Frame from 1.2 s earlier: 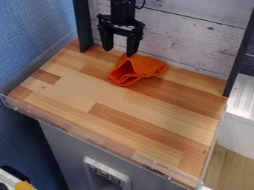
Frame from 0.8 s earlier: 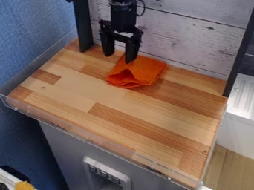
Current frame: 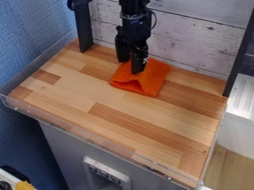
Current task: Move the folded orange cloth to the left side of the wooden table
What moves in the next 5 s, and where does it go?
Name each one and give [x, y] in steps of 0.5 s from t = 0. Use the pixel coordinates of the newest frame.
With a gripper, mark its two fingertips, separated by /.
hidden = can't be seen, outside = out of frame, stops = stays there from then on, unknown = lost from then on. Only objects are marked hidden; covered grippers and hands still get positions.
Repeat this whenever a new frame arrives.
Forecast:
folded orange cloth: [140, 76] [145, 77] [147, 77] [141, 76] [133, 75] [105, 76] [88, 79] [81, 79] [76, 79] [71, 81] [71, 81]
black robot gripper: [123, 62]/[136, 73] [131, 64]/[140, 73] [137, 69]/[141, 74] [133, 74]/[136, 77] [124, 75]/[127, 78] [96, 79]/[101, 81] [81, 83]/[86, 85] [74, 84]/[79, 85] [67, 82]/[76, 84] [61, 75]/[78, 79] [71, 63]/[94, 69]

